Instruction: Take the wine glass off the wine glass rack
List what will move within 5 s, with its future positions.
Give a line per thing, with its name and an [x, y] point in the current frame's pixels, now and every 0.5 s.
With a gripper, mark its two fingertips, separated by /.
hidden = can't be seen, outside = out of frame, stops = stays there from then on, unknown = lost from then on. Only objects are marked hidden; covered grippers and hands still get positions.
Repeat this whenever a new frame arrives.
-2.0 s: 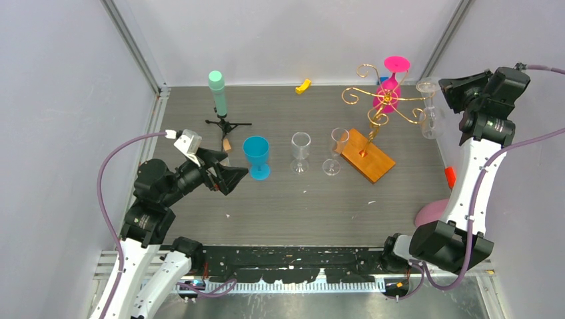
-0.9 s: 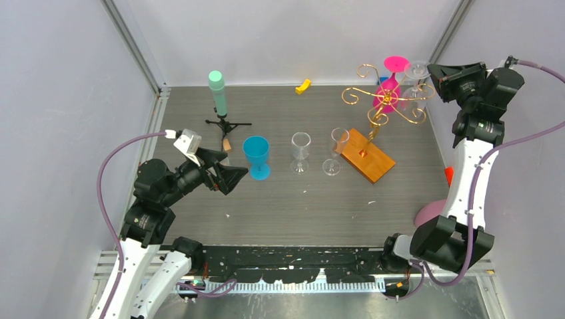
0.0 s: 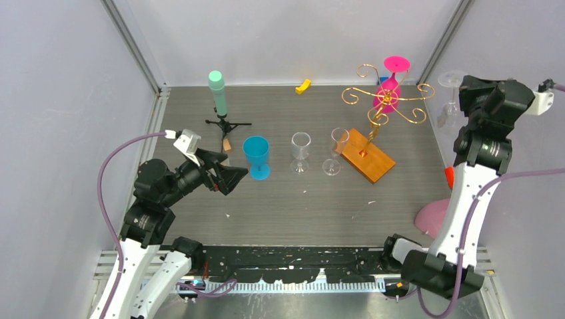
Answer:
clear wine glass: [450, 100] [437, 135] [404, 158] [374, 159] [351, 160] [327, 161] [304, 167] [283, 173] [280, 180] [263, 156] [251, 145]
robot's left gripper: [228, 155]/[247, 168] [226, 157]/[246, 167] [231, 154]/[251, 165] [245, 151]/[261, 162] [270, 150]/[281, 162] [280, 148]/[290, 165] [288, 157]/[293, 176] [290, 165]/[292, 175] [290, 168]/[290, 169] [265, 135]/[266, 136] [238, 121]/[239, 120]
robot's right gripper: [468, 79]/[469, 80] [458, 112]/[458, 113] [426, 147]/[426, 147] [392, 131]/[392, 131] [372, 126]/[372, 126] [338, 136]/[338, 136] [301, 149]/[301, 149] [291, 147]/[291, 148] [288, 144]/[288, 153] [302, 140]/[304, 151] [278, 157]/[281, 164]

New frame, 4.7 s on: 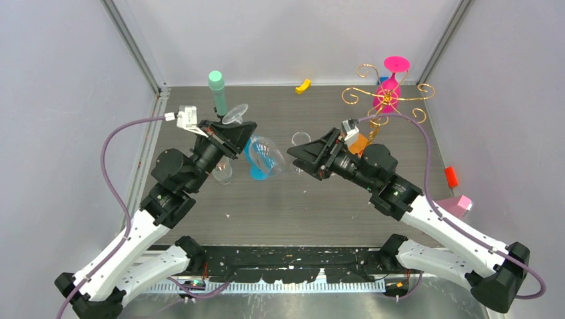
clear wine glass: [256, 146] [248, 144] [243, 138] [242, 138] [251, 141] [261, 162] [297, 171] [334, 179] [341, 186] stops
robot's left gripper: [252, 122]/[253, 122] [234, 120]/[234, 120] [229, 115]/[230, 114] [233, 125]/[240, 127] [223, 144]/[244, 158] [203, 156]/[227, 183] [217, 161]/[239, 186] stops
robot's right gripper: [289, 150]/[294, 161] [271, 154]/[272, 160] [268, 146]/[267, 147] [266, 144]/[266, 144] [272, 146]/[272, 146] [281, 162]/[281, 162] [321, 184]/[321, 184] [332, 188]/[333, 188] [338, 190]/[339, 190] [335, 189]/[341, 188] [331, 172]/[343, 170]

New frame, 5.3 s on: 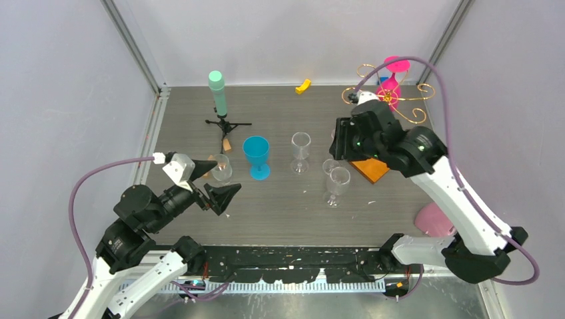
pink wine glass: [389, 87] [389, 87] [389, 87] [389, 87] [389, 87] [403, 84] [406, 80] [400, 80] [387, 76] [370, 60] [336, 52]
robot's left gripper: [218, 162]/[241, 183] [219, 160]/[242, 181] [227, 160]/[249, 180] [231, 161]/[253, 180] [232, 160]/[253, 179] [231, 159]/[253, 177] stops
robot's right gripper: [332, 150]/[346, 149] [366, 82]/[388, 91] [396, 65]/[411, 76] [406, 59]/[420, 71] [397, 62]/[405, 69] [402, 58]/[403, 59] [404, 59]/[404, 59] [405, 59]/[405, 59] [393, 55]/[393, 56] [379, 40]/[379, 40] [349, 34]/[349, 34]

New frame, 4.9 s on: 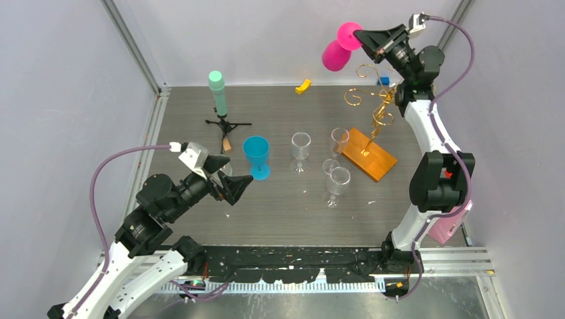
pink wine glass: [341, 48] [309, 74] [319, 103] [320, 107] [316, 106] [304, 111] [291, 134] [283, 164] [281, 187] [291, 188] [296, 189]
robot's left gripper: [231, 158]/[253, 175] [246, 154]/[268, 162] [278, 133]/[291, 139] [285, 114]/[288, 120] [291, 112]/[280, 110] [282, 114]/[281, 115] [268, 156]/[268, 156] [267, 178]/[267, 178] [288, 188]/[289, 189] [304, 194]/[304, 195] [299, 191]/[305, 196]
robot's right gripper: [354, 34]/[354, 34] [328, 58]/[328, 58] [343, 89]/[343, 90] [353, 93]/[353, 93] [355, 86]/[355, 86] [353, 83]/[345, 86] [341, 104]/[342, 114] [339, 123]/[347, 132] [341, 127]/[351, 136] [353, 130]/[364, 139] [357, 133]/[369, 142]

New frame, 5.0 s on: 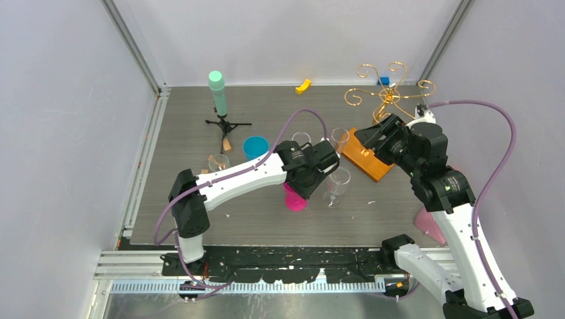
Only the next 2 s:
robot's left gripper: [300, 192]/[305, 196] [298, 179]/[314, 193] [263, 163]/[287, 182] [174, 152]/[207, 159] [143, 155]/[178, 159]
robot's right gripper: [357, 133]/[369, 142] [358, 132]/[370, 142] [360, 132]/[377, 146] [381, 132]/[404, 147] [422, 138]/[444, 158]

